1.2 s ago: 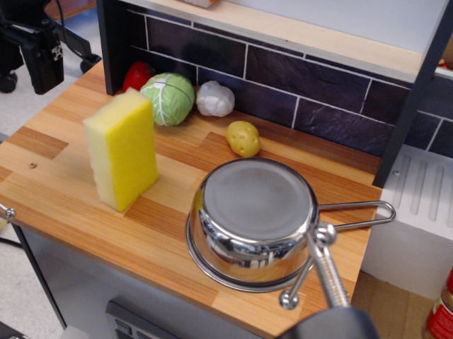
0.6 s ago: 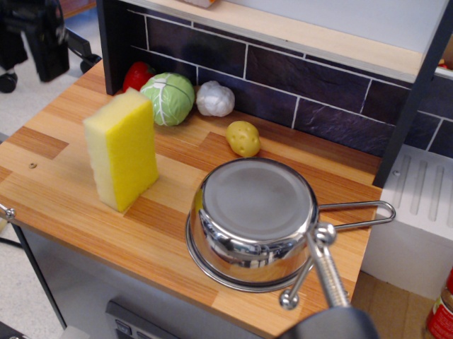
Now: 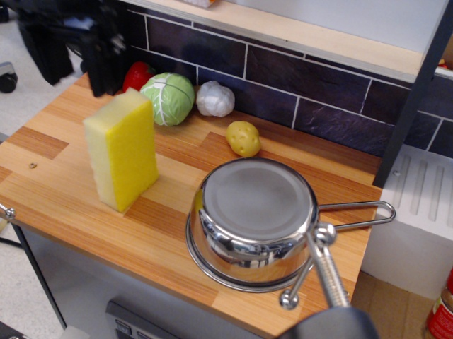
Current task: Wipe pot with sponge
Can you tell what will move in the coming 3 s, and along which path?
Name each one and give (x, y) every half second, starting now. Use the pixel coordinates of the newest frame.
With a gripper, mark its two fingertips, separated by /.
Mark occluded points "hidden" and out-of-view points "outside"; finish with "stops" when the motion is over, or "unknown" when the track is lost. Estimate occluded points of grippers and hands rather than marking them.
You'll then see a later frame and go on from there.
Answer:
yellow sponge: (122, 150) (122, 150) (129, 152) (162, 114) (203, 131) (224, 157) (253, 179)
black robot gripper: (59, 80)/(106, 93) (92, 111)/(142, 128) (107, 124)/(146, 140) (145, 85)/(173, 97) (195, 104)/(220, 113) (229, 134)/(252, 141) (270, 159)/(294, 165)

